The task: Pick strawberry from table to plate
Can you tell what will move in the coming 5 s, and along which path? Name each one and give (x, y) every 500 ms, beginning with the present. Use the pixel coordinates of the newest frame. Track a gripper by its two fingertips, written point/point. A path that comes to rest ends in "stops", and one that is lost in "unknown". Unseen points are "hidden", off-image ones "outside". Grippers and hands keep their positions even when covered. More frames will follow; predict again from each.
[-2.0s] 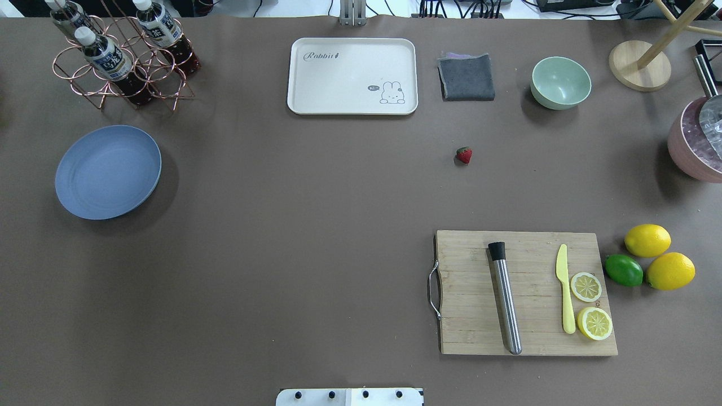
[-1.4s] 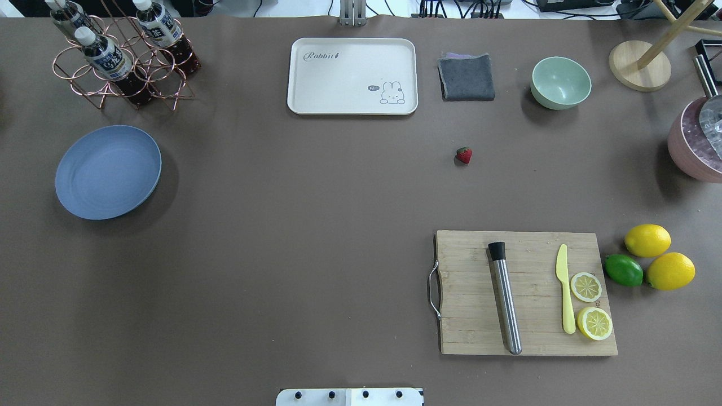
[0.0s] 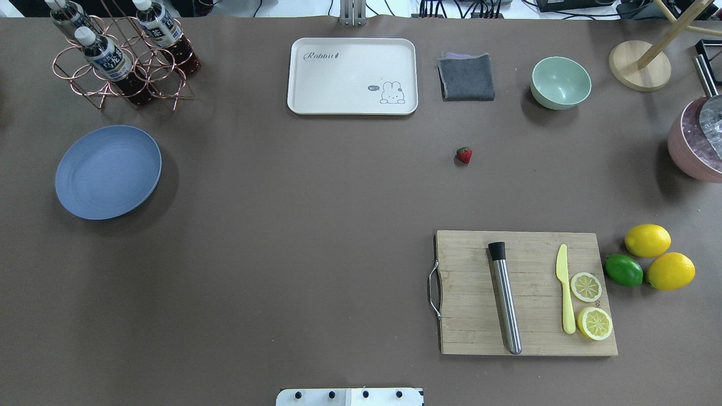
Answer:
blue round plate: (108, 171) (108, 171) (108, 171) (108, 171) (108, 171) (108, 171) (108, 171) (109, 171) (112, 165) (114, 160) (133, 151)
robot's left gripper: outside outside outside outside (9, 117)/(49, 121) (34, 147)/(68, 152) (46, 159)/(73, 163) (54, 161)/(70, 164) (66, 160)/(67, 160) (69, 153)/(70, 153) (76, 140)/(77, 140)
robot's right gripper: outside outside outside outside outside (717, 127)/outside stops

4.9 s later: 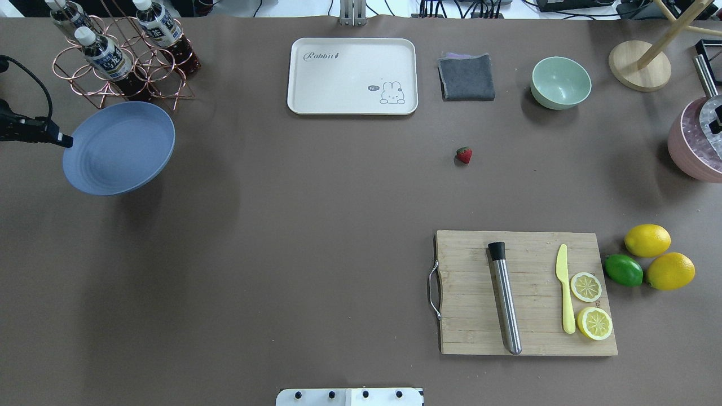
blue round plate: (120, 148) (193, 163) (267, 179) (326, 197) (346, 222) (353, 231) stops
robot's left gripper: (72, 142)/(73, 142) (128, 147)/(129, 147) (214, 160)/(215, 159) (277, 205)/(278, 205) (300, 228)/(301, 228) (282, 224)/(312, 220) (261, 205)/(301, 197) (248, 192)/(288, 185) (243, 188)/(284, 181) stops
robot's right gripper: (715, 130)/outside (713, 128)/outside (682, 117)/outside (646, 119)/(686, 113) (607, 119)/(647, 119) (560, 119)/(600, 121) (490, 139)/(531, 141) (461, 167)/(501, 166) (448, 159)/(486, 158) (449, 157)/(485, 156) (444, 152)/(476, 151)

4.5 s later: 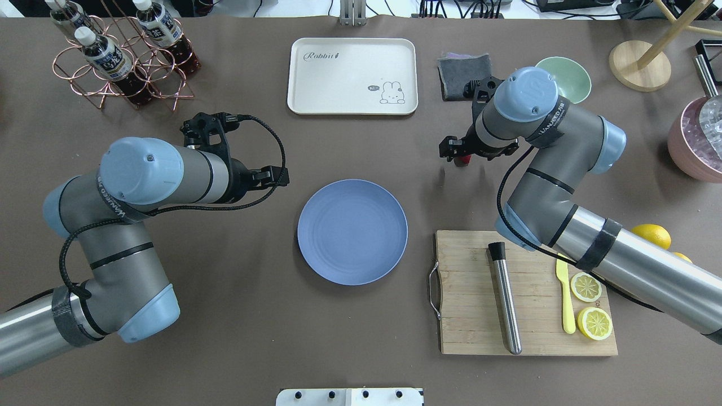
red strawberry: (464, 156) (464, 150) (465, 144) (466, 138) (432, 150) (384, 188) hidden hidden (355, 247) (367, 246) (381, 246)
robot's left gripper: (243, 188)/(284, 180) (243, 187)/(283, 180) (242, 185)/(282, 178) (232, 177)/(272, 169) (167, 145)/(206, 137) (91, 127)/(133, 123) (18, 122)/(62, 122) (2, 116)/(46, 118) (2, 116)/(46, 118) outside/(38, 119) outside
robot's right gripper: (449, 157)/(485, 156) (444, 152)/(476, 151) (458, 152)/(472, 152) (456, 135)/(470, 135) (421, 147)/(436, 147) (372, 182)/(388, 181) (348, 223)/(363, 221) (344, 225)/(359, 223) (329, 214)/(369, 211) (407, 169)/(454, 163) (596, 125)/(644, 111)

